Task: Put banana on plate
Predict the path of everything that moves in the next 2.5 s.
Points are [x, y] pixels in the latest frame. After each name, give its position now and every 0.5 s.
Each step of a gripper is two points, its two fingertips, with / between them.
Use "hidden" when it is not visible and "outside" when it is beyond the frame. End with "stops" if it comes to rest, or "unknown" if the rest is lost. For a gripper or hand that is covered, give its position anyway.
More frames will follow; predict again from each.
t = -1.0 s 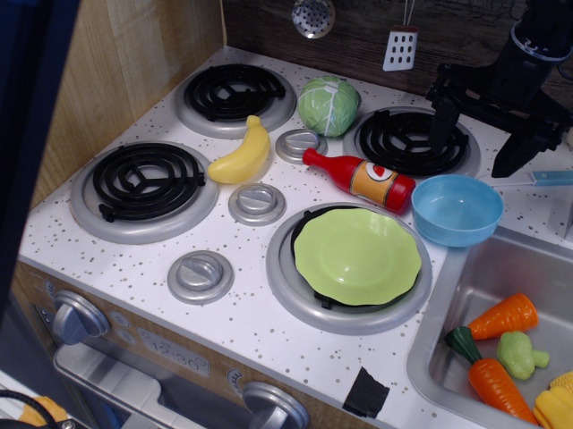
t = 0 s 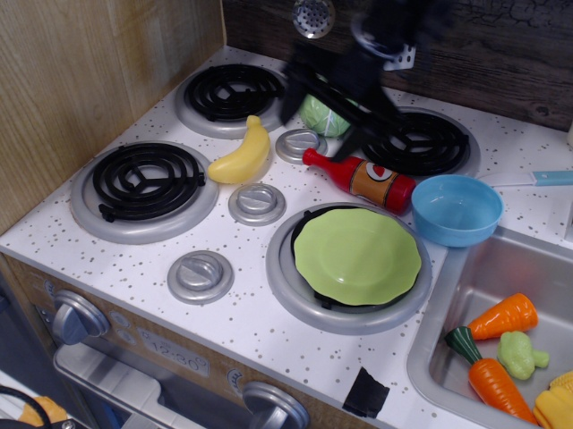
yellow banana: [244, 156] [244, 156] [244, 156] [250, 150] [324, 152] [377, 198]
black gripper: [284, 122]/[338, 161] [238, 124]/[286, 153] [227, 150]/[269, 174] [242, 146]/[274, 165] [312, 145]/[353, 161] [359, 193]/[408, 204]

